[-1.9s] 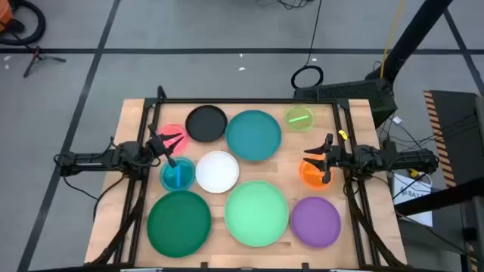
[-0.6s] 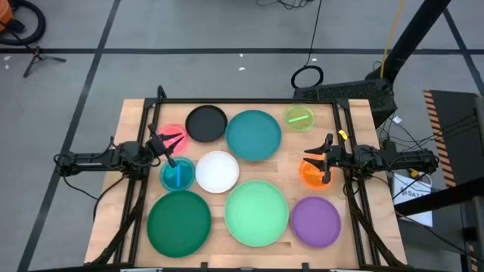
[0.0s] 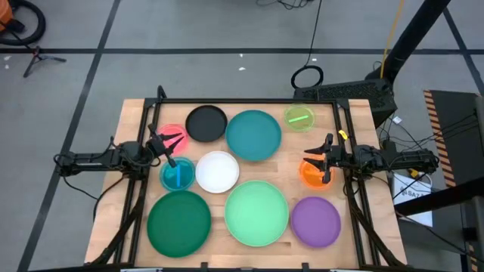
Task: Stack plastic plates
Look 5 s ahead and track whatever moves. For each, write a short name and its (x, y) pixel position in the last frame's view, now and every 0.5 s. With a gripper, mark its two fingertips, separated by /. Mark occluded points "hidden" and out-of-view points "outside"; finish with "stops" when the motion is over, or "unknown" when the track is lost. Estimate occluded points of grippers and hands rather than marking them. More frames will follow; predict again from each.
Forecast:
robot's left gripper: (183, 134)/(185, 137) (182, 132)/(184, 135) (180, 139)/(179, 142) (211, 152)/(211, 154) (234, 190)/(234, 193) (239, 195)/(240, 198) (240, 191)/(240, 194) (238, 191)/(238, 195) (242, 183)/(243, 187) (246, 185)/(246, 188) (245, 182)/(245, 183)

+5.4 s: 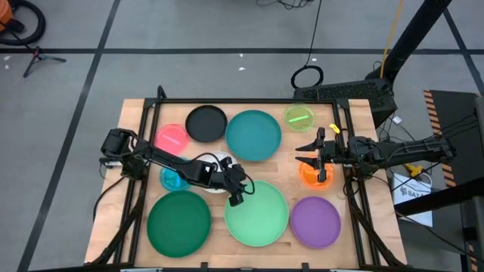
light green plate: (256, 213) (256, 213) (256, 212) (254, 199) (251, 178) (246, 138) (247, 129) (252, 132) stops
robot's left gripper: (244, 176)/(247, 184) (245, 178)/(247, 187) (245, 181)/(246, 185) (247, 182)/(247, 182) (238, 147)/(238, 148) (228, 110)/(228, 110) (231, 106)/(232, 107) (231, 109)/(233, 110) (218, 155)/(218, 158) (194, 185)/(194, 187) (191, 182)/(190, 191)

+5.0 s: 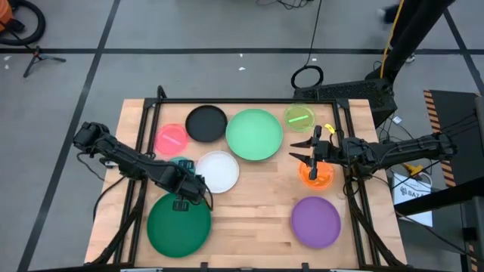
dark green plate: (178, 224) (178, 224) (178, 224) (178, 224) (178, 224) (178, 224) (178, 225) (181, 228) (195, 226) (231, 159) (255, 124)
robot's left gripper: (191, 182)/(190, 191) (193, 185)/(191, 194) (194, 189)/(193, 198) (194, 191)/(193, 200) (197, 192)/(195, 201) (197, 192)/(195, 201) (196, 193)/(194, 203) (194, 197)/(193, 202) (201, 191)/(201, 192) (220, 133)/(220, 134) (240, 93)/(240, 94)

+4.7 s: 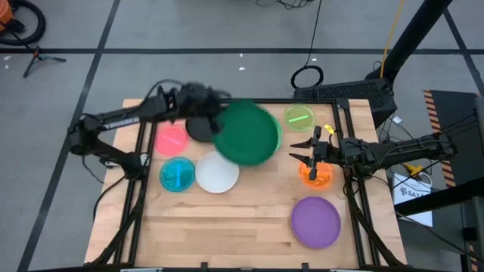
dark green plate: (245, 132) (261, 119) (258, 125) (256, 125) (254, 126) (254, 129) (254, 131) stops
robot's left gripper: (226, 106)/(226, 107) (244, 95)/(244, 95) (243, 101)/(244, 102) (240, 100)/(241, 100) (239, 101)/(240, 102) (238, 100)/(240, 104) (240, 102)/(241, 107) (240, 127)/(240, 132) (223, 137)/(223, 143) (208, 129)/(209, 135) (207, 127)/(208, 133)
robot's right gripper: (289, 153)/(290, 146) (289, 153)/(290, 146) (289, 153)/(290, 146) (289, 153)/(290, 146) (289, 153)/(290, 146) (289, 153)/(290, 146) (289, 155)/(290, 149) (289, 155)/(290, 150) (289, 155)/(291, 150) (282, 147)/(284, 142) (259, 138)/(262, 133)

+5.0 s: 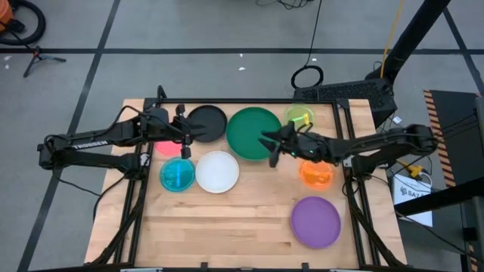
robot's left gripper: (207, 127)/(208, 133) (203, 132)/(204, 138) (202, 133)/(203, 139) (204, 137)/(204, 143) (210, 138)/(210, 143) (204, 148)/(205, 154) (203, 136)/(205, 141) (207, 140)/(209, 145) (206, 134)/(209, 145) stops
robot's right gripper: (259, 138)/(262, 133) (251, 123)/(255, 119) (243, 123)/(248, 120) (238, 143)/(242, 140) (247, 183)/(250, 179) (272, 185)/(275, 180) (265, 150)/(267, 143) (266, 166)/(266, 159) (263, 165)/(262, 159) (264, 148)/(263, 142) (264, 148)/(264, 142)

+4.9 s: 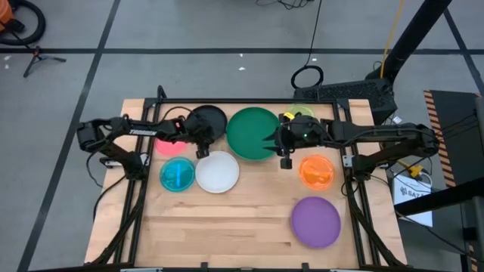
small black plate: (206, 123) (206, 123) (205, 122) (206, 119) (226, 118) (236, 123) (240, 128) (243, 133) (246, 133) (249, 134) (251, 134)
robot's left gripper: (209, 134)/(211, 144) (207, 134)/(209, 143) (207, 137)/(208, 145) (206, 135)/(206, 135) (224, 133)/(225, 133) (238, 142)/(238, 142) (238, 141)/(239, 144) (238, 141)/(239, 144) (236, 138)/(237, 141) (219, 134)/(220, 137) (211, 136)/(212, 139)
robot's right gripper: (264, 147)/(264, 140) (266, 150)/(266, 144) (266, 150)/(266, 144) (267, 151)/(267, 144) (266, 150)/(266, 144) (266, 150)/(266, 144) (266, 150)/(265, 143) (266, 150)/(266, 144) (268, 152)/(269, 146) (284, 182)/(285, 176) (300, 204)/(299, 198)

